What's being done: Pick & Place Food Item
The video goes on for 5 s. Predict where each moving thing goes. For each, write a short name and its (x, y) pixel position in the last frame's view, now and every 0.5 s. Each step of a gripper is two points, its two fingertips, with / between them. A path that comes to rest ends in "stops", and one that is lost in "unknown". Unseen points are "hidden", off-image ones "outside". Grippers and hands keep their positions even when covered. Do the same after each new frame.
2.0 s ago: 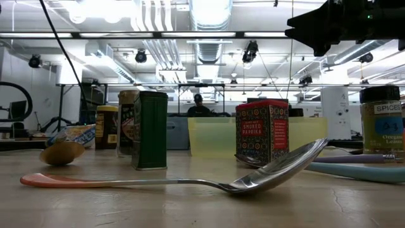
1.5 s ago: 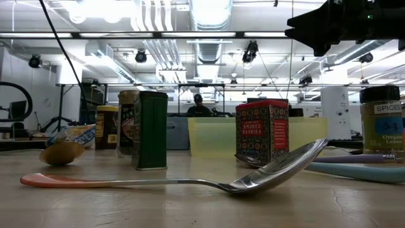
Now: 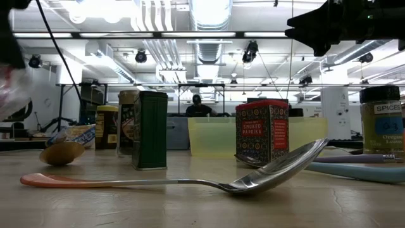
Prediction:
red and yellow chip bag: (5, 92) (76, 32) (129, 45) (188, 59) (209, 81) (214, 105) (213, 115) (208, 116) stops
robot's left gripper: (25, 67)/(25, 67) outside (137, 10)/(137, 10) (193, 40)/(193, 40) (213, 58)/(213, 58) (220, 88)/(220, 88) (223, 98)/(223, 98) (224, 94)/(231, 89) (224, 87)/(236, 79) (212, 77)/(224, 67) (167, 76)/(181, 68)

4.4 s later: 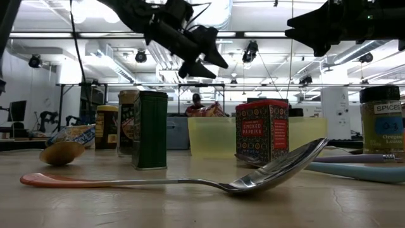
robot's left gripper: (216, 77)/(227, 67) (178, 77)/(191, 69) (128, 79)/(145, 71) (100, 80)/(118, 78) (91, 94)/(108, 97) (90, 115)/(105, 121) (96, 124)/(110, 129) (90, 119)/(107, 123) (81, 130)/(99, 133) (82, 135)/(97, 137) (92, 136)/(92, 136)

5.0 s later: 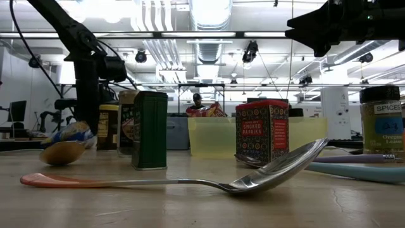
blue and white snack bag: (70, 136) (76, 134) (105, 111) (133, 88) (158, 67) (191, 70) (227, 84) (235, 97) (235, 110) (248, 113) hidden
robot's left gripper: (92, 136)/(92, 136) (97, 130)/(98, 130) (114, 103)/(115, 103) (140, 74)/(140, 74) (159, 51)/(159, 51) (194, 50)/(194, 50) (233, 67)/(233, 66) (240, 89)/(240, 89) (237, 95)/(239, 95) (234, 97)/(244, 92) (232, 89)/(244, 82)

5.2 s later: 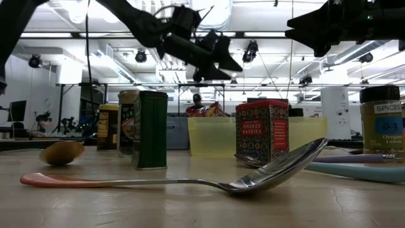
robot's left gripper: (232, 78)/(242, 70) (227, 45)/(235, 34) (185, 38)/(189, 26) (137, 46)/(134, 32) (116, 53)/(110, 37) (114, 62)/(109, 47) (112, 74)/(113, 61) (113, 97)/(121, 89) (100, 87)/(114, 83) (104, 90)/(118, 89) (104, 96)/(118, 98)

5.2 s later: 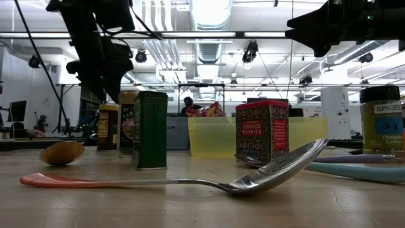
brown container with yellow lid: (108, 128) (108, 128) (108, 128) (108, 128) (108, 128) (108, 128) (118, 109) (138, 84) (152, 92) (160, 118) hidden
robot's left gripper: (105, 100)/(119, 104) (103, 107)/(119, 111) (103, 114)/(121, 117) (106, 116)/(124, 119) (107, 117)/(122, 119) (108, 117)/(122, 119) (114, 104)/(127, 104) (134, 65)/(146, 63) (156, 83)/(167, 82) (161, 103)/(172, 103) (158, 113)/(169, 113)

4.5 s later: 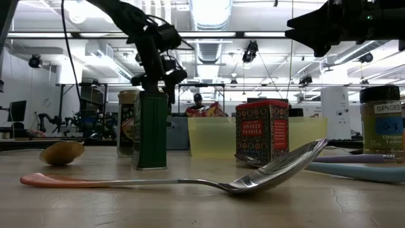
robot's left gripper: (161, 103)/(172, 103) (158, 113)/(169, 113) (155, 118)/(166, 118) (153, 118)/(168, 119) (154, 117)/(172, 117) (156, 103)/(173, 100) (150, 81)/(169, 76) (138, 78)/(158, 70) (133, 77)/(153, 63) (131, 90)/(151, 77) (127, 101)/(146, 89)

